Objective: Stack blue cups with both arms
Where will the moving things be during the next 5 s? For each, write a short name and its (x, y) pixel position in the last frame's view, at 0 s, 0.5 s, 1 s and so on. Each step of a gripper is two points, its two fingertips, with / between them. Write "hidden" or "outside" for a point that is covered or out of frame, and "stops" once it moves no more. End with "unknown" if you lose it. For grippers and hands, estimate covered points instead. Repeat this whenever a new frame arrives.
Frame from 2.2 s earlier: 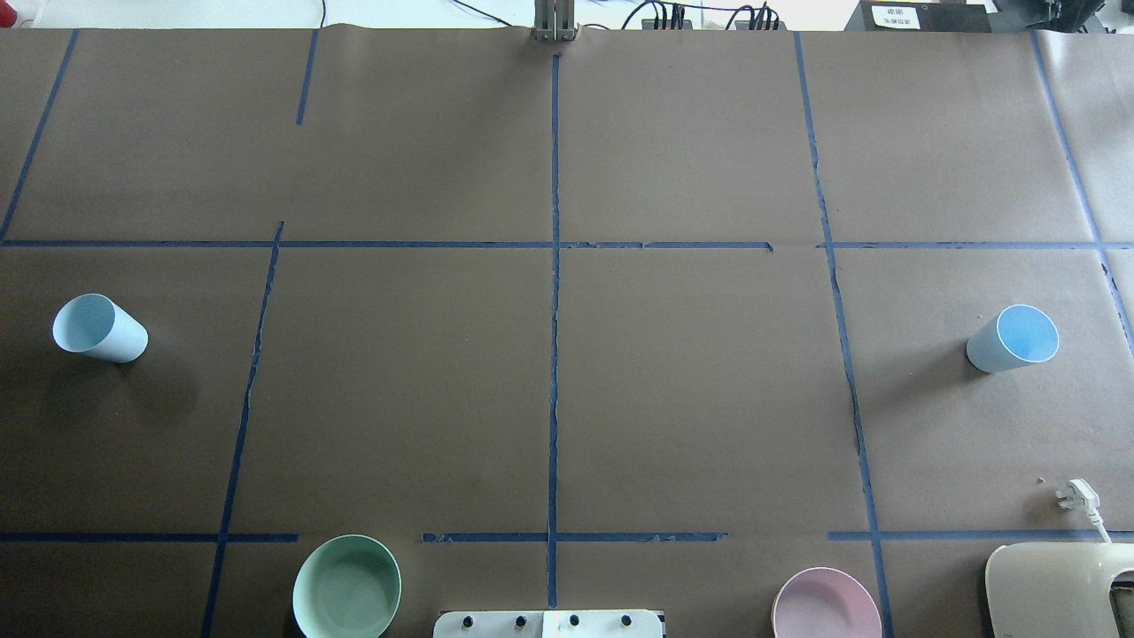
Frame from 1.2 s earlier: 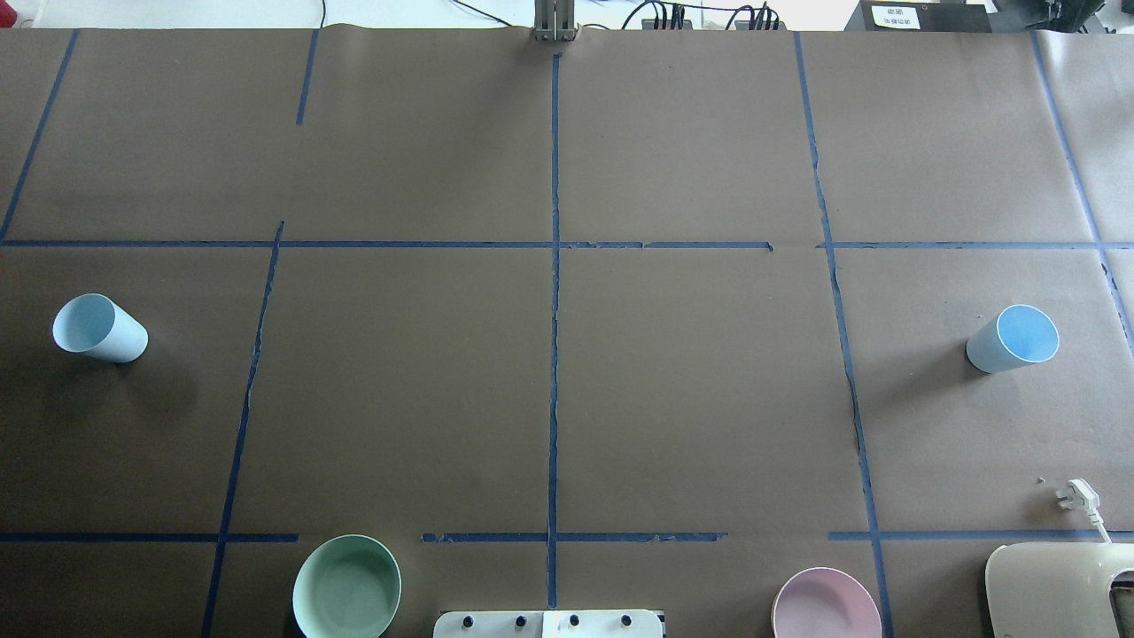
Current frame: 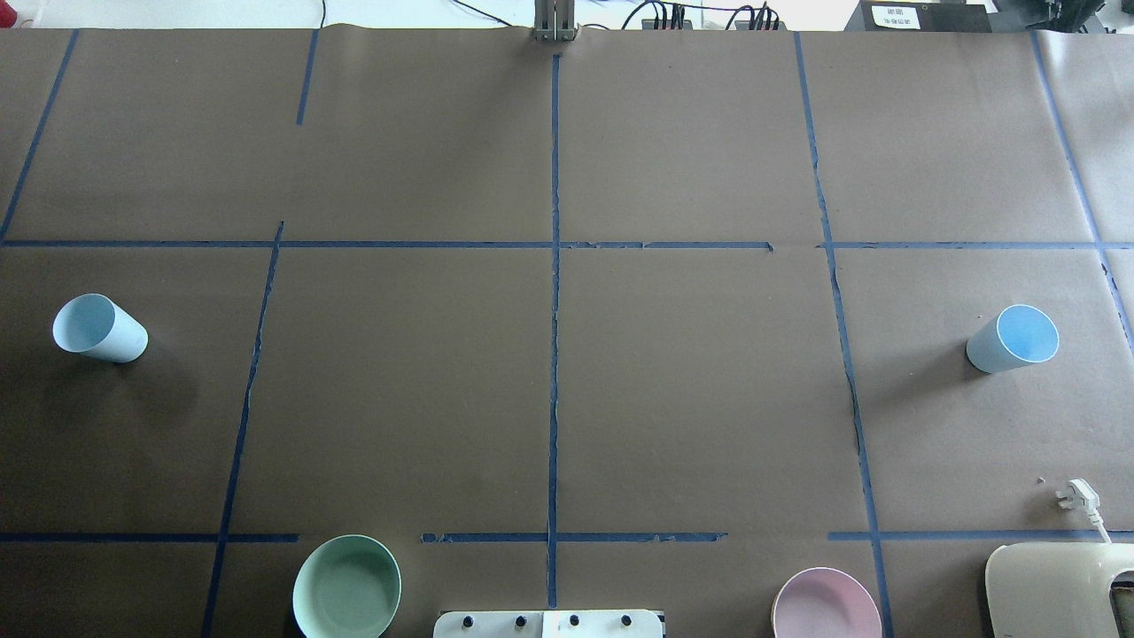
light blue cup: (99, 328) (99, 328) (99, 328) (103, 329) (111, 333) (141, 316) (202, 278) (405, 296) (526, 318) (551, 335) (547, 337)
robot's left gripper: outside outside/(48, 296) (15, 331)/(83, 322) (36, 345)/(97, 338) (73, 345)/(79, 345) (114, 326)/(117, 326) (268, 284)/(271, 283) (483, 323)/(486, 322) (523, 345)/(526, 344) (515, 348)/(533, 343) (495, 351)/(556, 332)

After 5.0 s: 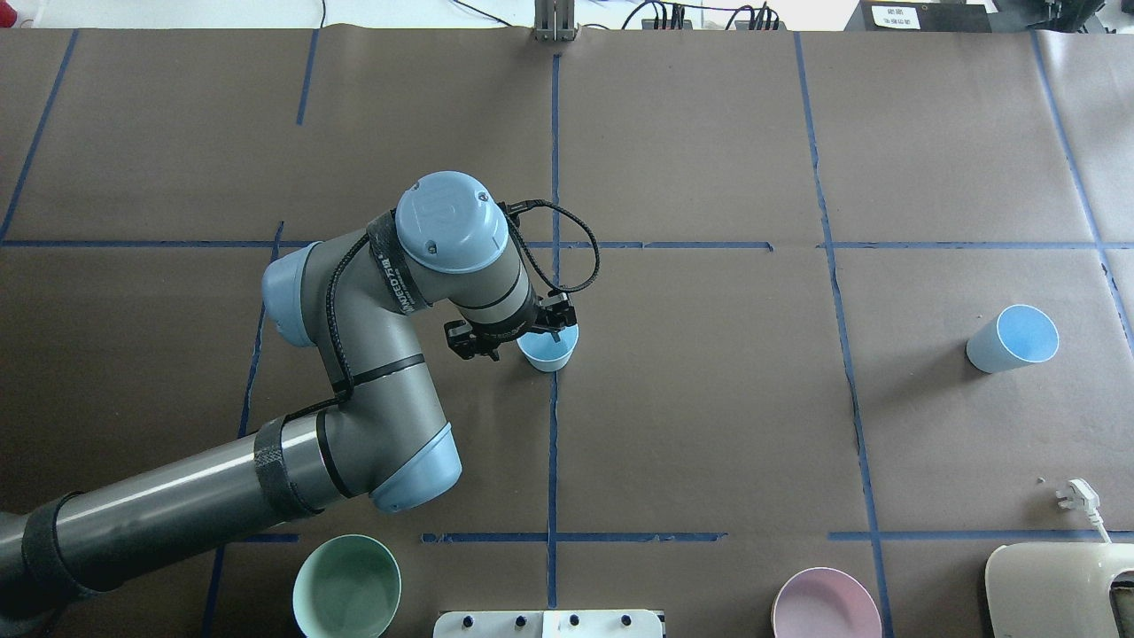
blue cup: (1014, 339) (1014, 339) (1014, 339) (1014, 339) (1014, 339) (1014, 339) (1014, 339) (1012, 337) (992, 311) (962, 277) (824, 217)
robot's left gripper: (495, 351)/(556, 332) (429, 350)/(501, 329) (295, 321)/(375, 311) (186, 305)/(269, 302) (166, 301)/(249, 299) (162, 302)/(246, 300) (157, 305)/(242, 303) (153, 308)/(238, 306) (153, 308)/(238, 306) (153, 308)/(237, 307) (111, 295)/(194, 303)
robot's right gripper: outside outside outside (1097, 282)/outside (1048, 314)/(1110, 319) (1029, 330)/(1091, 333) (1017, 342)/(1078, 344) (1018, 345)/(1054, 347) (1028, 340)/(1030, 341) (984, 286)/(986, 287) (845, 220)/(847, 221)

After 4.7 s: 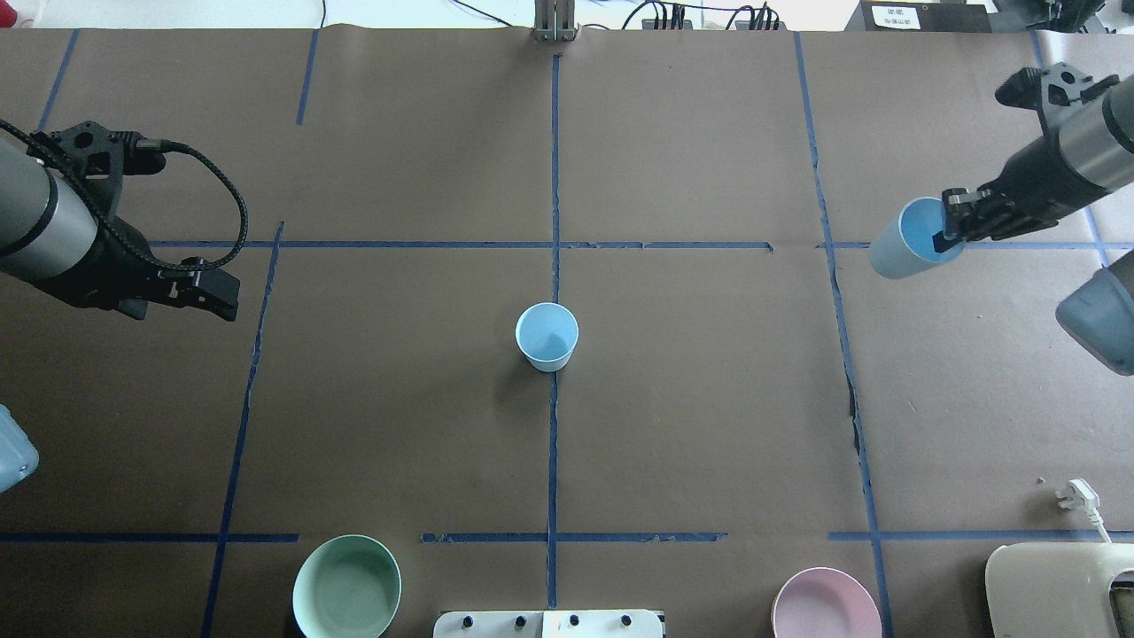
blue cup: (918, 237) (759, 216) (628, 265) (578, 285) (547, 305) (547, 323) (547, 333) stops
robot's left gripper: (146, 308)/(230, 310) (74, 275)/(155, 288) outside/(55, 257) outside outside outside outside outside outside outside outside
robot's right gripper: (938, 249)/(940, 249) (770, 227)/(772, 227) (654, 277)/(657, 277) (586, 305)/(589, 305) (570, 312)/(573, 312) (560, 316)/(581, 320) (544, 298)/(616, 310) (681, 238)/(755, 241) (869, 205)/(941, 194) (1042, 200)/(1109, 189) outside

